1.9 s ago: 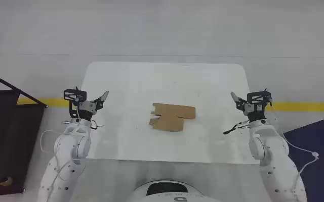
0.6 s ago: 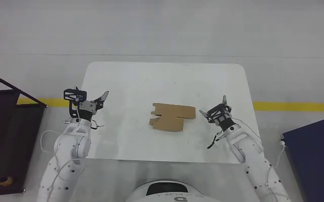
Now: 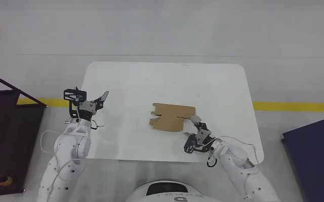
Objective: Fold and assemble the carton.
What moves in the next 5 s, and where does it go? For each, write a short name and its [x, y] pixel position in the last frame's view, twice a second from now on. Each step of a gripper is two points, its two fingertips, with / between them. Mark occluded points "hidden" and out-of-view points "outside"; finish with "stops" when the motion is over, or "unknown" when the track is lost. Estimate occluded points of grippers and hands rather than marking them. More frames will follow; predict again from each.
brown cardboard carton: [172, 117] [172, 117] [172, 117] [174, 109] [182, 88] [191, 84] [185, 85] [186, 72] [189, 66] [192, 64] [190, 70]
robot's right gripper: [184, 134]/[193, 115] [186, 126]/[191, 113] [185, 121]/[187, 110] [190, 108]/[190, 108] [191, 100]/[191, 99] [181, 104]/[181, 104] [182, 104]/[182, 104] [194, 83]/[194, 83] [231, 70]/[232, 70] [252, 76]/[253, 76] [198, 88]/[198, 88]

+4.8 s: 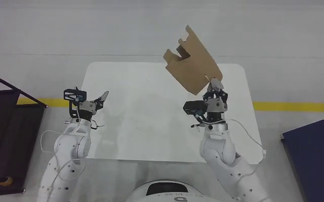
brown cardboard carton: [194, 63] [185, 81] [176, 100] [169, 116] [166, 120] [164, 125] [162, 127] [159, 127] [154, 130] [154, 130] [152, 134]
robot's left gripper: [77, 88]/[110, 93] [77, 88]/[110, 93] [82, 84]/[114, 92] [103, 76]/[128, 93] [108, 93]/[122, 111] [127, 99]/[133, 120] [129, 96]/[131, 115] [135, 97]/[133, 114] [139, 105]/[134, 123] [139, 113]/[136, 125] [138, 116]/[135, 129]
robot's right gripper: [214, 77]/[214, 77] [191, 103]/[192, 103] [185, 111]/[185, 111] [179, 125]/[179, 125] [174, 130]/[175, 130] [173, 136]/[173, 136] [180, 126]/[180, 126] [174, 134]/[174, 134] [168, 138]/[168, 138] [168, 140]/[168, 140] [168, 142]/[168, 142]

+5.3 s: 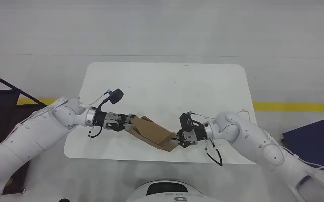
brown cardboard carton: [152, 134] [152, 135] [152, 135] [151, 123] [150, 110] [150, 106] [150, 103] stops
robot's left gripper: [138, 123]/[137, 130] [141, 128]/[139, 135] [142, 133]/[142, 133] [146, 113]/[146, 113] [141, 91]/[141, 90] [137, 84]/[137, 84] [139, 82]/[138, 82] [139, 83]/[139, 83] [139, 84]/[139, 84] [140, 85]/[140, 85] [141, 87]/[141, 87]
robot's right gripper: [167, 142]/[167, 142] [166, 144]/[166, 143] [166, 144]/[166, 143] [174, 131]/[173, 122] [182, 127]/[180, 117] [171, 141]/[167, 128] [165, 128]/[158, 120] [169, 111]/[161, 109] [171, 109]/[160, 107] [163, 108]/[155, 107] [159, 111]/[155, 107]

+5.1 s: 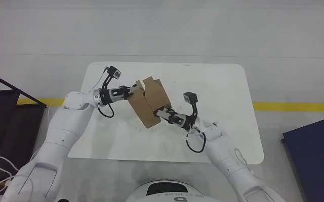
brown cardboard carton: [149, 102] [154, 103] [159, 104] [159, 113] [177, 101] [172, 98] [167, 100] [166, 101] [168, 102] [170, 105] [167, 107]
robot's left gripper: [142, 89]/[142, 89] [143, 95]/[143, 95] [145, 99]/[145, 99] [143, 100]/[143, 100] [138, 102]/[135, 104] [149, 116]/[148, 120] [158, 114]/[158, 114] [159, 108]/[159, 107] [154, 109]/[153, 108] [135, 106]/[126, 103] [136, 107]/[128, 103]
robot's right gripper: [159, 113]/[155, 107] [158, 113]/[156, 106] [167, 105]/[162, 101] [160, 111]/[160, 111] [184, 96]/[184, 96] [174, 96]/[174, 96] [170, 99]/[169, 99] [164, 107]/[164, 106] [170, 105]/[170, 105] [174, 105]/[174, 105] [174, 105]/[174, 105]

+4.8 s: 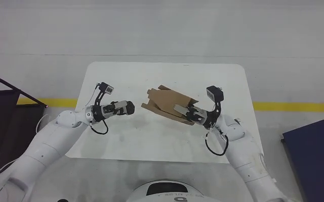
brown cardboard carton: [170, 105] [163, 110] [162, 110] [160, 111] [159, 112] [157, 114] stops
robot's left gripper: [135, 106]/[125, 103] [137, 109]/[131, 105] [143, 114]/[134, 110] [143, 115]/[134, 112] [148, 116]/[138, 112] [149, 116]/[142, 113] [149, 115]/[140, 110] [144, 112]/[137, 106] [146, 114]/[141, 109] [147, 115]/[143, 110] [148, 116]/[146, 111]
robot's right gripper: [174, 105]/[174, 105] [168, 109]/[168, 109] [168, 110]/[168, 110] [168, 108]/[168, 108] [164, 110]/[163, 110] [158, 115]/[157, 115] [158, 114]/[158, 114] [157, 113]/[157, 113] [155, 113]/[155, 113] [154, 112]/[154, 112] [158, 106]/[158, 107]

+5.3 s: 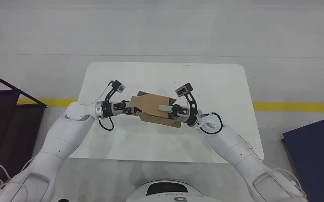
robot's left gripper: [143, 108]/[137, 103] [141, 107]/[134, 101] [146, 103]/[141, 94] [152, 101]/[147, 93] [150, 103]/[146, 98] [149, 104]/[150, 102] [148, 105]/[151, 103] [142, 101]/[141, 99] [139, 103]/[135, 107] [144, 107]/[145, 111] [144, 105]/[149, 110]
robot's right gripper: [158, 107]/[158, 107] [166, 101]/[166, 101] [167, 102]/[167, 103] [162, 106]/[162, 106] [165, 103]/[165, 103] [162, 105]/[161, 105] [157, 108]/[157, 108] [161, 105]/[161, 106] [163, 104]/[163, 104] [163, 104]/[163, 104] [160, 106]/[160, 106]

